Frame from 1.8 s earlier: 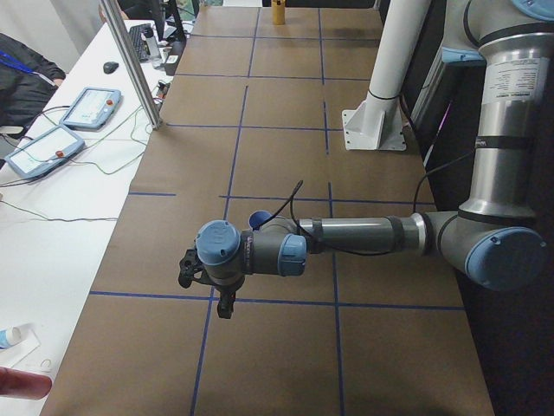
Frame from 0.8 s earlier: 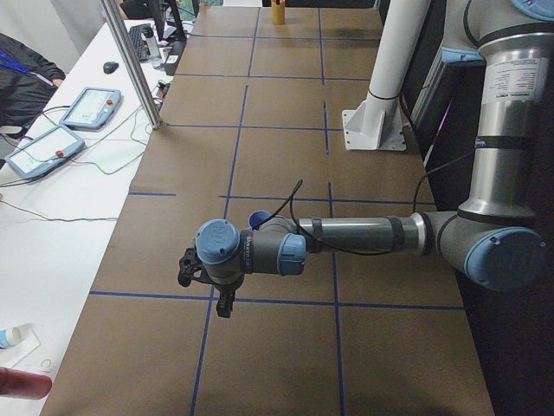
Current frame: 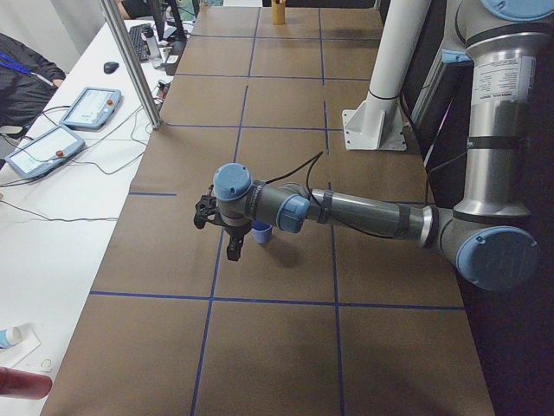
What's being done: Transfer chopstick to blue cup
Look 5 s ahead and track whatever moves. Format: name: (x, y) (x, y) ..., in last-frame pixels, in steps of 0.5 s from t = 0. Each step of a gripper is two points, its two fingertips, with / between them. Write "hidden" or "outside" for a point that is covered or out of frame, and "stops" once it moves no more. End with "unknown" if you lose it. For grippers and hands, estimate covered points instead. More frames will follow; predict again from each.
blue cup: (261, 227) (261, 227) (261, 227) (261, 227) (261, 223) (262, 178) (263, 134) (264, 114) (267, 115) (269, 117) (271, 117)
robot's left gripper: (236, 258)/(243, 231) (255, 247)/(259, 223) (260, 250)/(264, 226) (260, 248)/(264, 226) (258, 232)/(258, 229) (256, 188)/(256, 187) (258, 133)/(258, 132) (266, 114)/(266, 113) (266, 117)/(265, 116) (270, 122)/(270, 121) (272, 123)/(271, 119)

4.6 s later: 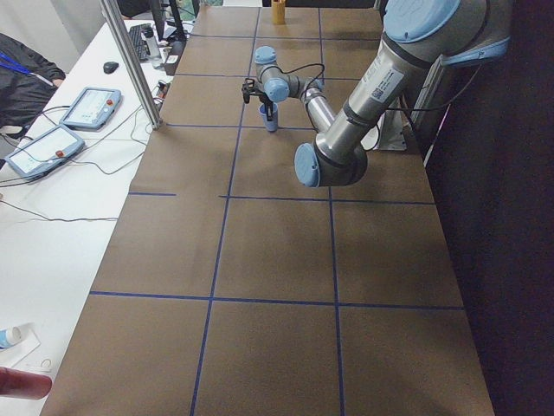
robot's left gripper: (271, 122)/(270, 121) (272, 124)/(271, 116) (267, 117)/(267, 102) (262, 132)/(265, 115) (260, 137)/(264, 120) stops
robot's right gripper: (275, 1)/outside (275, 1)/outside (276, 1)/outside outside outside outside outside outside outside stops

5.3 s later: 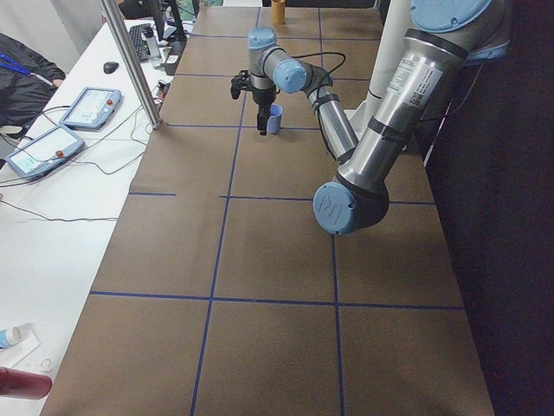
pink chopstick: hidden hidden hidden hidden hidden hidden hidden (258, 13) (266, 43) (271, 67) (276, 89)
robot's left gripper: (264, 136)/(268, 118) (264, 135)/(268, 118) (265, 135)/(268, 118) (265, 135)/(268, 117) (265, 134)/(269, 117) (267, 142)/(271, 124) (252, 165)/(259, 146) (231, 201)/(243, 180) (214, 243)/(230, 219) (213, 253)/(230, 228) (214, 255)/(230, 230)
robot's right gripper: outside outside outside outside outside outside outside outside (276, 26)/(277, 25) (284, 61)/(285, 60) (288, 78)/(288, 77)

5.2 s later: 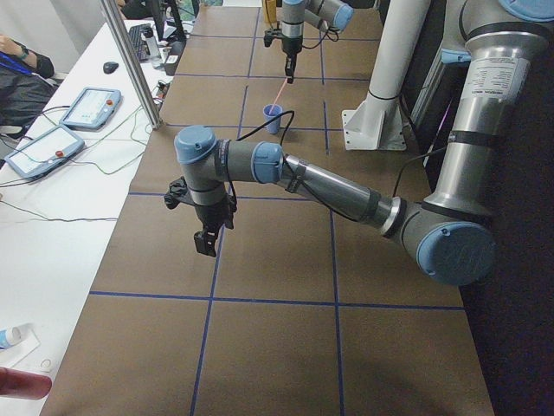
pink chopstick: (278, 97) (280, 103) (281, 108) stops
robot's left gripper: (213, 255)/(230, 230) (213, 254)/(229, 229) (212, 254)/(229, 228) (210, 260)/(227, 235) (209, 262)/(226, 237) (209, 262)/(225, 237) (211, 264)/(227, 238) (226, 294)/(237, 265) (235, 315)/(244, 284) stops
robot's right gripper: (288, 81)/(289, 80) (290, 85)/(290, 84) (284, 86)/(287, 77) (277, 52)/(280, 43) (271, 29)/(272, 20) (268, 5)/outside (267, 4)/outside (265, 11)/(266, 5) (267, 5)/outside (269, 2)/outside (269, 2)/outside

